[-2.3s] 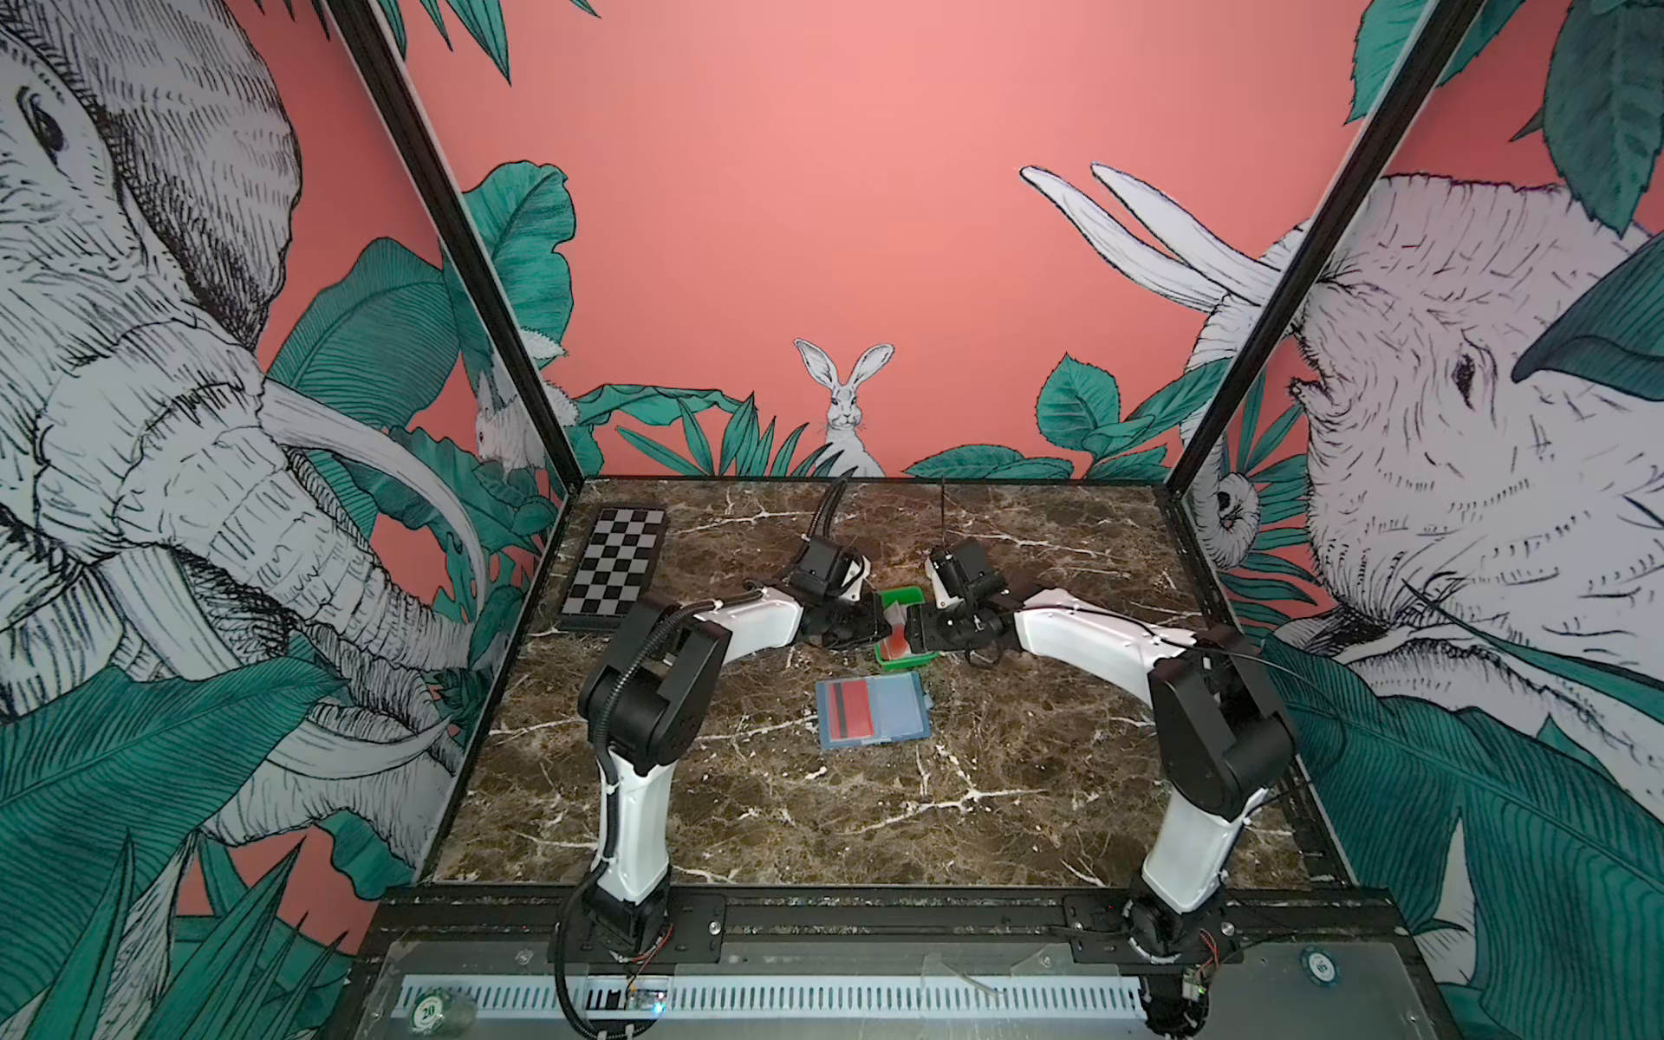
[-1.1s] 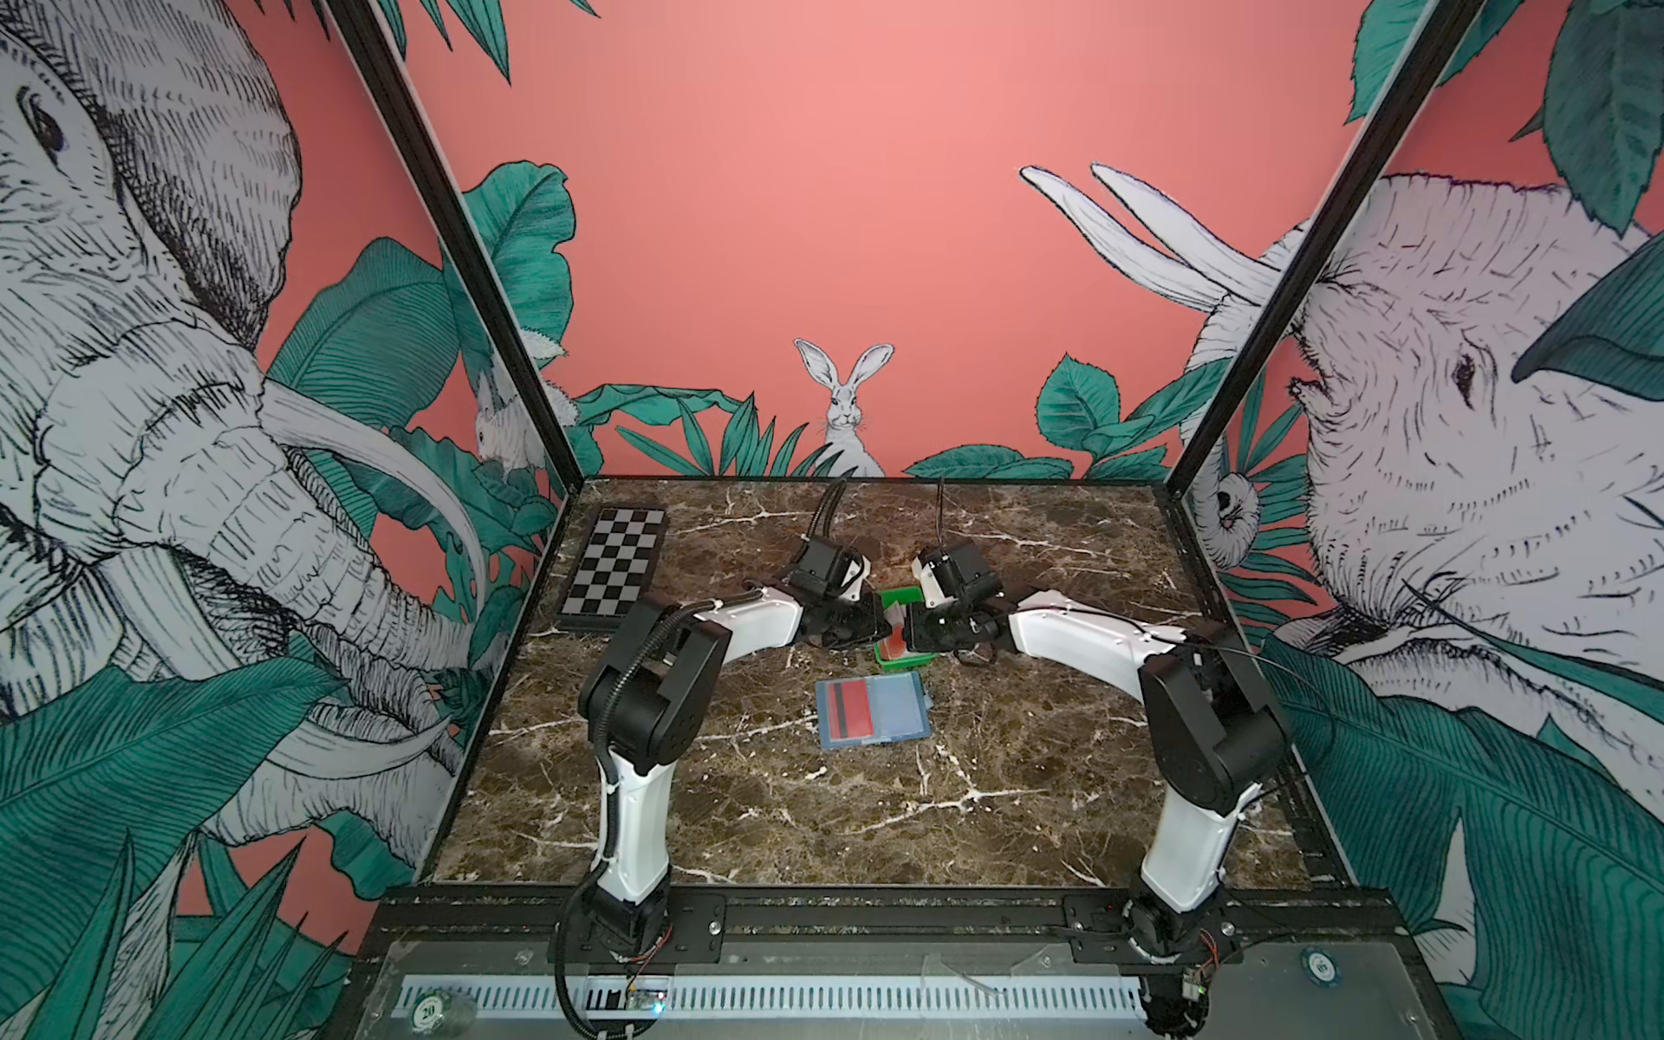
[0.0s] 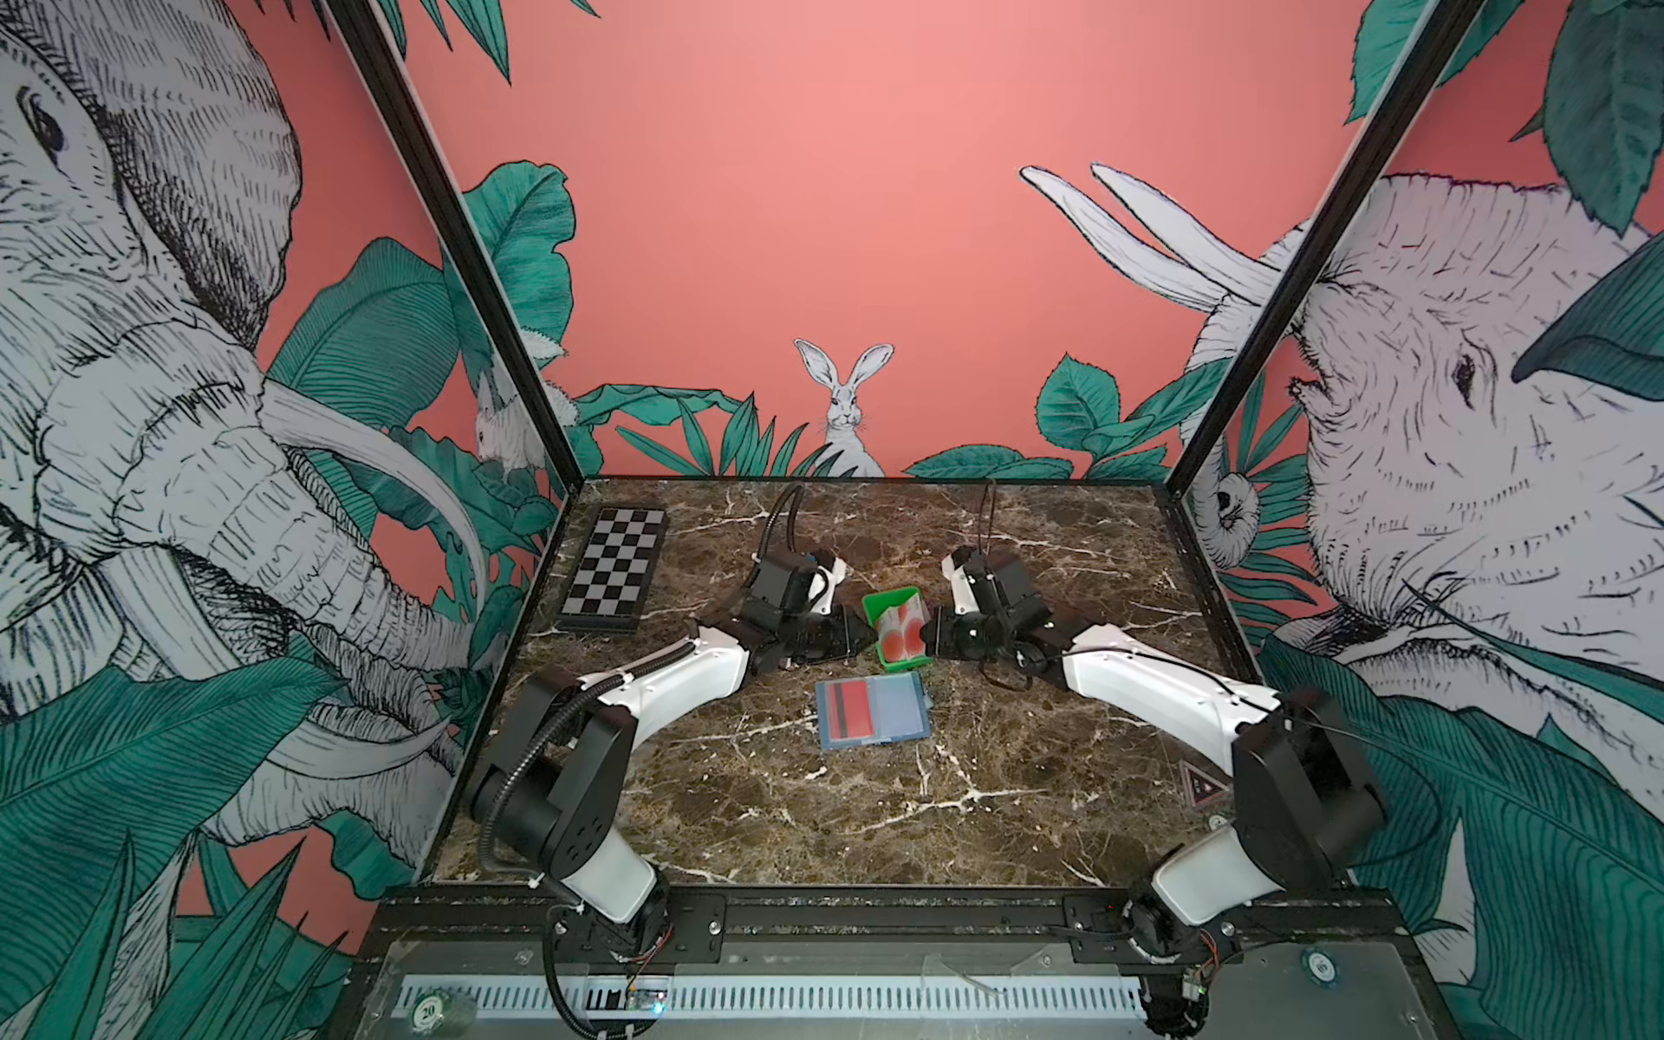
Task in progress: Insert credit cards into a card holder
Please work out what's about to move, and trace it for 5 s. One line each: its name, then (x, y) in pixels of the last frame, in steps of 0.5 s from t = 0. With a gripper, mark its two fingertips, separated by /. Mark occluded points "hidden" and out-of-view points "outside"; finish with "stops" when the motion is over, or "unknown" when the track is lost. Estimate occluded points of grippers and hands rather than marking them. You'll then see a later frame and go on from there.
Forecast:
red and white credit card: (902, 627) (902, 630) (897, 630) (892, 632) (887, 643) (877, 671) (863, 705) stops
robot's left gripper: (870, 638)/(877, 636) (872, 670)/(878, 668) (881, 657)/(885, 654) (885, 649)/(887, 646) (884, 646)/(884, 646) (866, 675)/(866, 675) (857, 709)/(857, 709) stops
robot's right gripper: (919, 630)/(919, 630) (920, 639)/(920, 639) (911, 640)/(911, 640) (908, 646)/(908, 646) (908, 655)/(910, 656) (909, 683)/(918, 685) (922, 717)/(930, 717) stops

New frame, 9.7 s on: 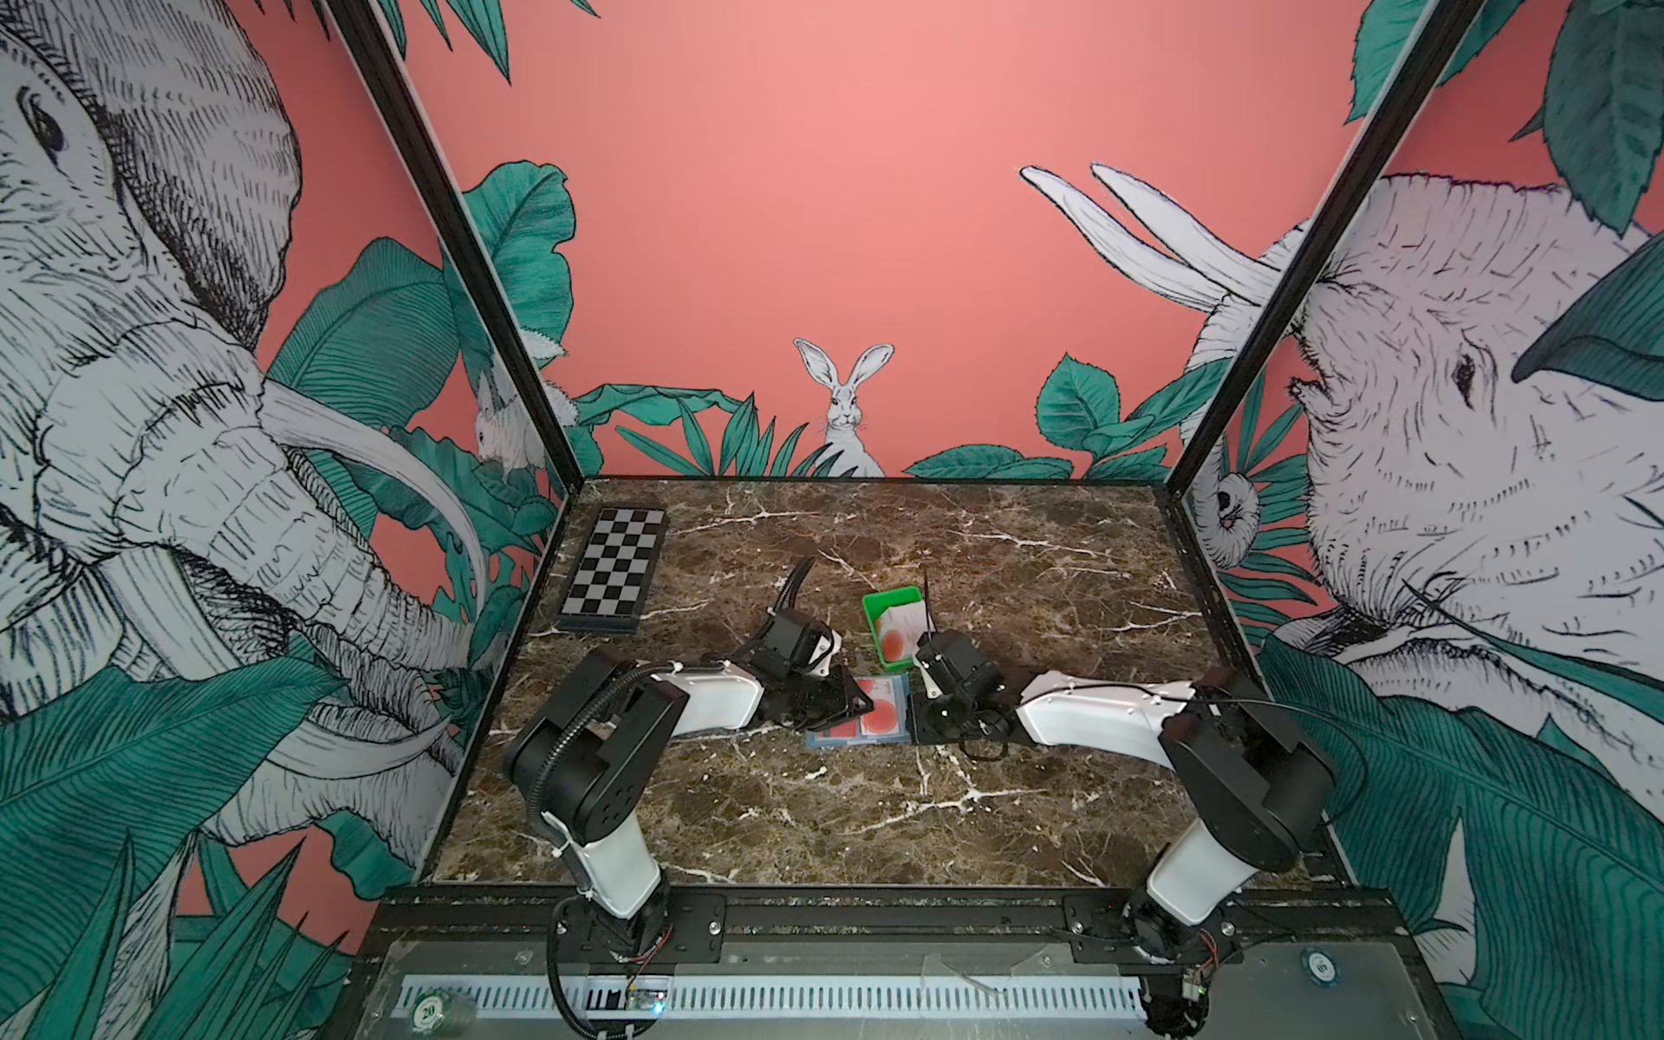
robot's left gripper: (863, 712)/(873, 708) (863, 713)/(873, 709) (843, 715)/(854, 712) (802, 725)/(821, 720) (803, 732)/(825, 725) (806, 730)/(830, 722) (819, 719)/(840, 712) (836, 712)/(856, 705) (858, 701)/(879, 695) (874, 704)/(892, 700) (868, 713)/(879, 710)

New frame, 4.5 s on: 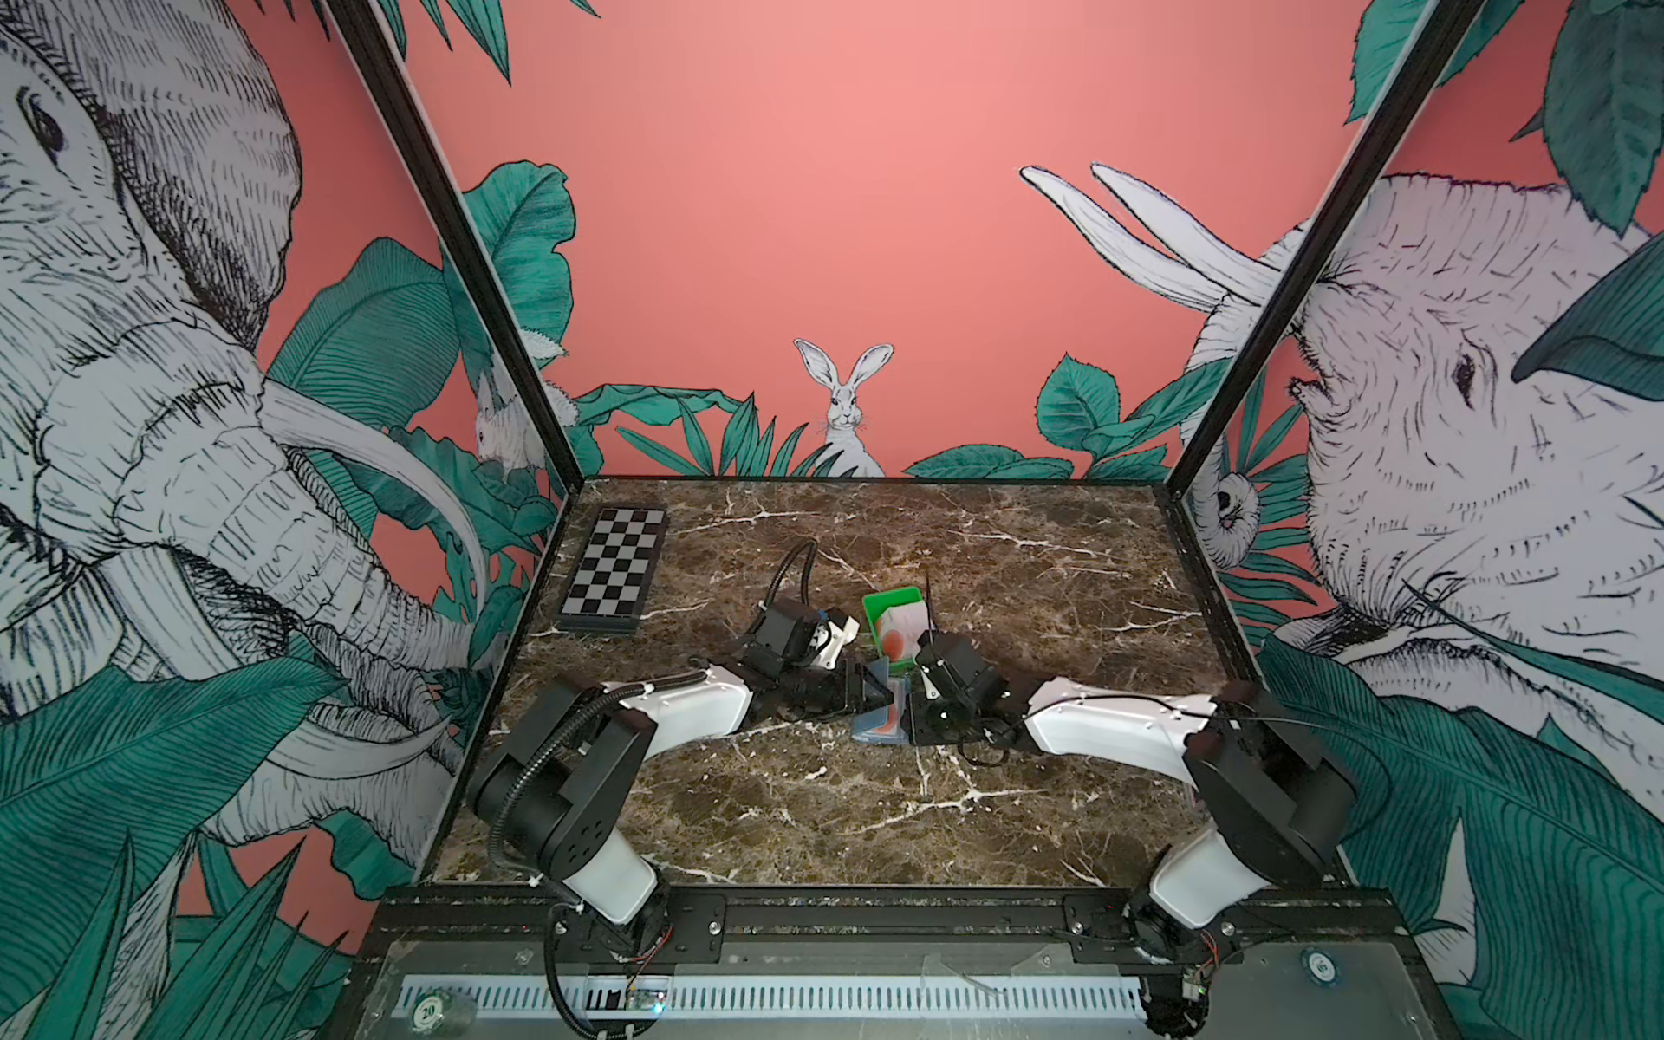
robot's right gripper: (897, 720)/(906, 720) (909, 711)/(920, 711) (904, 682)/(919, 682) (902, 691)/(918, 691) (898, 689)/(912, 689) (900, 691)/(907, 691) (903, 690)/(903, 690) (898, 693)/(898, 693) (894, 693)/(894, 693) stops

